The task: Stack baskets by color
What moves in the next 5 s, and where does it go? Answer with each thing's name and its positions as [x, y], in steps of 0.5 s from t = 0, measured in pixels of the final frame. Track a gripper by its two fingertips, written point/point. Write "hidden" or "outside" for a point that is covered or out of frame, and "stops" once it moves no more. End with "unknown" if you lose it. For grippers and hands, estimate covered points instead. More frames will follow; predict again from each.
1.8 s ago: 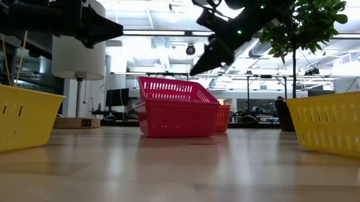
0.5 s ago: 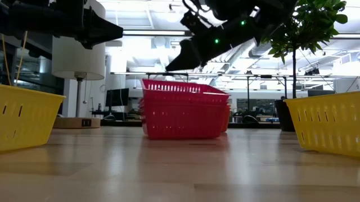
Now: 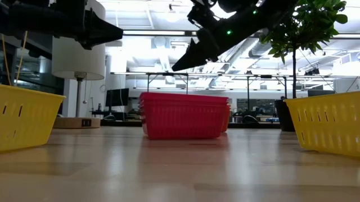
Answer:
yellow plastic basket: [24, 117] [24, 117] [24, 117] [24, 117] [24, 117] [24, 117] [51, 90] [118, 33] [160, 21] [165, 52] [170, 82]
robot's left gripper: [122, 35]/[123, 32] [122, 38]/[122, 34] [119, 28]/[114, 22] [116, 24]/[111, 19] [60, 66]/[40, 61] [35, 115]/[7, 117] [52, 103]/[51, 103] [132, 8]/[132, 8] [144, 32]/[144, 32] [139, 53]/[139, 53] [155, 80]/[155, 80]
robot's right gripper: [173, 69]/[175, 68] [215, 65]/[214, 66] [247, 76]/[247, 75] [254, 66]/[254, 67] [252, 59]/[252, 61] stops

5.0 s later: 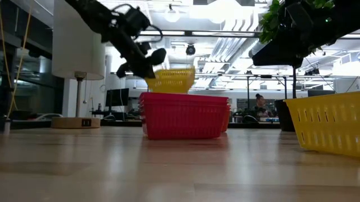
yellow plastic basket: [170, 82] [171, 96] [169, 101] [168, 106] hidden hidden hidden hidden hidden hidden hidden
robot's left gripper: [155, 80]/[155, 80] [151, 97]/[151, 97] [149, 98]/[149, 98] [150, 96]/[155, 95] [156, 82]/[166, 79] [161, 78]/[169, 77] [173, 96]/[173, 96] [173, 95]/[173, 95] [179, 83]/[179, 83] [154, 0]/[154, 0] outside
robot's right gripper: [252, 60]/[253, 63] [253, 62]/[254, 65] [253, 63]/[254, 66] [253, 63]/[254, 66] [253, 63]/[254, 66] [253, 63]/[254, 66] [252, 64]/[253, 67] [251, 65]/[253, 68] [252, 65]/[253, 68] [252, 65]/[253, 68] [258, 33]/[254, 39]

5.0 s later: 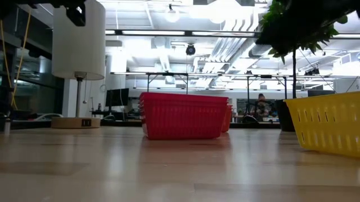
yellow plastic basket: [332, 123] [332, 123] [332, 123] [325, 119] [206, 21] [170, 62] [171, 78] [170, 87] hidden hidden hidden
robot's left gripper: outside [107, 2]/[107, 2] [109, 7]/[109, 7] [109, 8]/[109, 8] [110, 6]/[110, 6] [110, 3]/[110, 3] [110, 4]/[110, 4] stops
robot's right gripper: [258, 33]/[254, 39] [285, 71]/[273, 75] [333, 121]/[305, 117] [318, 120]/[315, 120] [229, 35]/[229, 35] [189, 73]/[189, 73] [185, 91]/[185, 91] [189, 93]/[189, 93] [188, 102]/[188, 102] [183, 97]/[191, 102] [192, 66]/[200, 68]

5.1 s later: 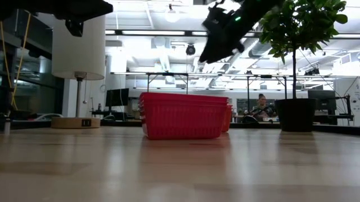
robot's left gripper: [112, 8]/[112, 8] outside [117, 0]/[117, 0] [91, 19]/[91, 19] [90, 43]/[90, 43] [93, 46]/[93, 46] [93, 46]/[93, 46] [93, 46]/[93, 46] [93, 45]/[93, 45] [92, 40]/[92, 40] [92, 42]/[92, 42]
robot's right gripper: [199, 63]/[205, 64] [217, 34]/[217, 35] [220, 33]/[220, 33] [221, 36]/[221, 36] [222, 35]/[222, 35] [251, 25]/[251, 25] [272, 41]/[272, 41] [282, 51]/[282, 51] stops

